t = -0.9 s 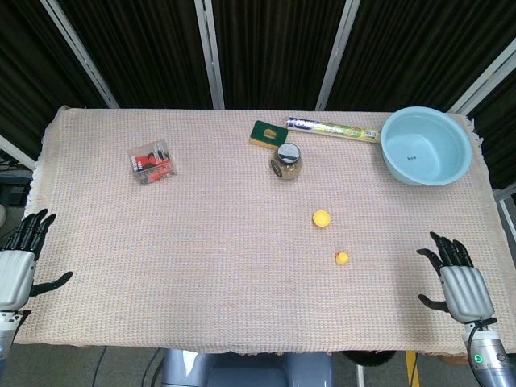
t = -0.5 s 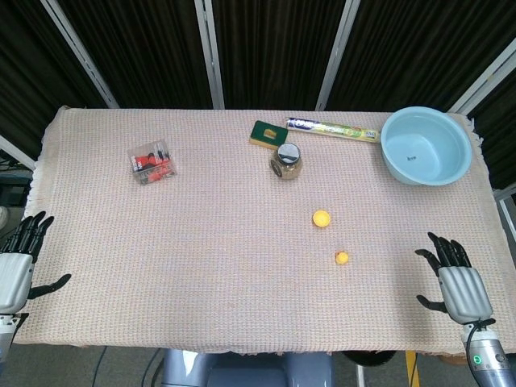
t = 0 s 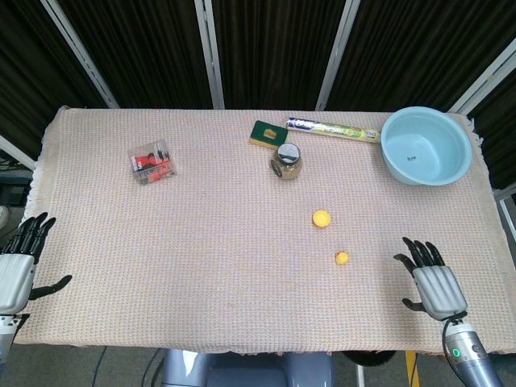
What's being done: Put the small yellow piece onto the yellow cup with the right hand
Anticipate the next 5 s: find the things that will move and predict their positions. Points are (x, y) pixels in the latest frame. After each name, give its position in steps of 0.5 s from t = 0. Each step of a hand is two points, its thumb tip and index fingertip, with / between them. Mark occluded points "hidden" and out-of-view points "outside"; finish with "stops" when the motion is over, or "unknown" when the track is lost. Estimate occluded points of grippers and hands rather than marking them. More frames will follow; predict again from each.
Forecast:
right robot hand: (403, 300)/(394, 257) (369, 290)/(363, 251) (352, 275)/(347, 239) (338, 269)/(334, 237) (335, 264)/(331, 238) (338, 265)/(336, 242) (339, 265)/(337, 247) stops

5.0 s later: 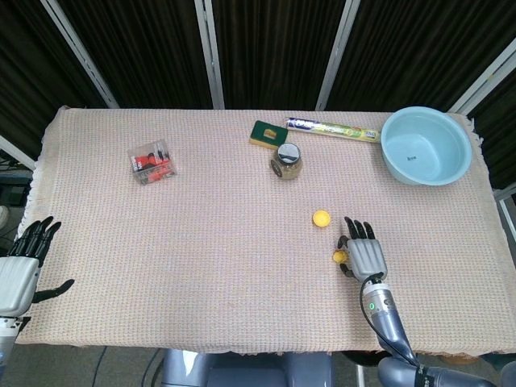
small yellow piece: (340, 256) (340, 256) (335, 251) (319, 239) (303, 233) (304, 221) (309, 219) (313, 217) (315, 219) (318, 220) (320, 218)
left robot hand: (74, 280)/(60, 223) (74, 280)/(60, 223) (74, 280)/(61, 223) (72, 281)/(59, 223) (72, 281)/(60, 224) (75, 283)/(64, 224) (76, 284)/(67, 225) (78, 285)/(70, 226) stops
right robot hand: (341, 264)/(339, 248) (340, 262)/(339, 249) (336, 256)/(334, 244) (321, 244)/(318, 233) (306, 239)/(302, 227) (306, 227)/(303, 215) (311, 224)/(308, 212) (315, 222)/(312, 211) (317, 224)/(315, 213) (320, 226)/(317, 214) (323, 224)/(320, 212)

